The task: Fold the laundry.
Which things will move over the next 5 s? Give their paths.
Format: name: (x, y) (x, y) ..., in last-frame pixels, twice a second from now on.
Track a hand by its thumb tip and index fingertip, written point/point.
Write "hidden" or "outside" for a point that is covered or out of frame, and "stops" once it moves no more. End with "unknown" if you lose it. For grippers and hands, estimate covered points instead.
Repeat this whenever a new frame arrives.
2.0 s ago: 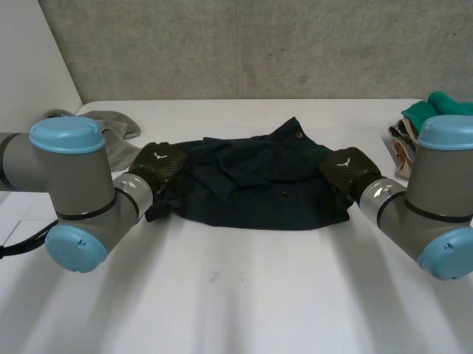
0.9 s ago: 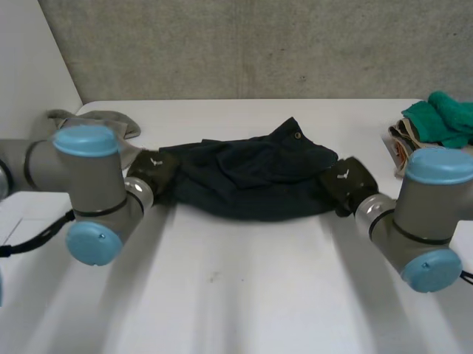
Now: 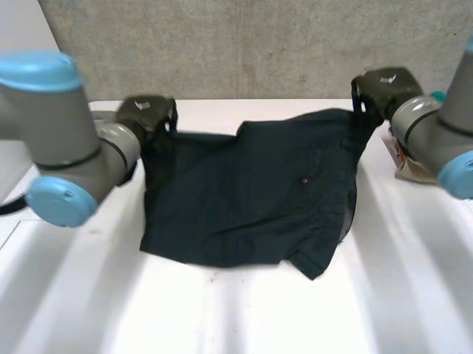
dark navy shorts: (256, 193) (259, 209) (255, 207) (259, 204) (243, 100) (240, 147) (237, 195) (236, 204) (236, 204) (231, 197) (238, 202)
left robot hand: (166, 148)/(173, 134) (164, 201)/(183, 140) (180, 240)/(193, 215) (193, 233)/(204, 215) (117, 18)/(126, 4) (135, 74)/(145, 34) (153, 130)/(165, 64) (181, 201)/(192, 152) (212, 277)/(221, 254) (197, 257)/(209, 236) (182, 255)/(197, 232)
right robot hand: (367, 126)/(358, 111) (353, 202)/(333, 142) (309, 241)/(299, 217) (313, 191)/(296, 170) outside outside (323, 174)/(291, 112) (330, 186)/(303, 141) (340, 200)/(318, 178) (331, 207)/(312, 186) (342, 228)/(324, 208)

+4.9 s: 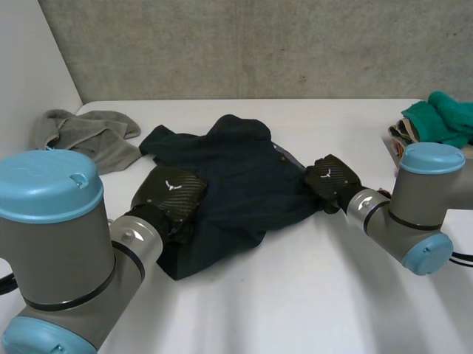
dark navy shorts: (227, 190) (280, 249) (267, 143) (264, 159) (265, 206) (256, 224) (255, 225) (265, 232) (274, 239) (276, 238) (279, 237)
left robot hand: (185, 237)/(199, 215) (170, 326)/(188, 304) (171, 68)/(179, 47) (177, 166)/(186, 148) (166, 298)/(182, 277) (155, 292)/(183, 244) (165, 328)/(185, 298) (177, 263)/(193, 226) (189, 197)/(202, 155) (206, 197)/(220, 171) (217, 191)/(229, 175)
right robot hand: (325, 209)/(309, 190) (410, 303)/(386, 281) (371, 113)/(361, 94) (359, 182)/(346, 162) (384, 274)/(366, 257) (379, 260)/(349, 210) (361, 254)/(337, 231) (378, 262)/(351, 237) (395, 269)/(366, 244) (395, 271)/(369, 247) (398, 273)/(372, 248)

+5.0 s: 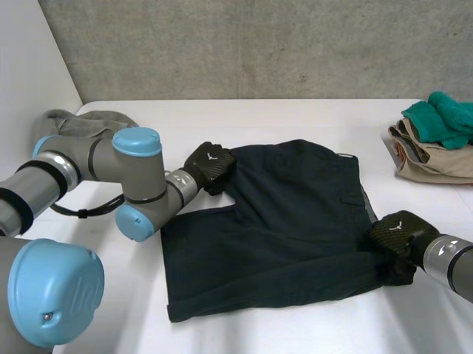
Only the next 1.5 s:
dark navy shorts: (279, 237) (270, 233) (270, 228) (271, 223)
left robot hand: (217, 191)/(229, 175) (171, 198)/(186, 184) (176, 246)/(192, 228) (181, 295)/(197, 272)
right robot hand: (398, 273)/(372, 248) (398, 277)/(367, 248) (397, 258)/(372, 231) (395, 238)/(377, 215)

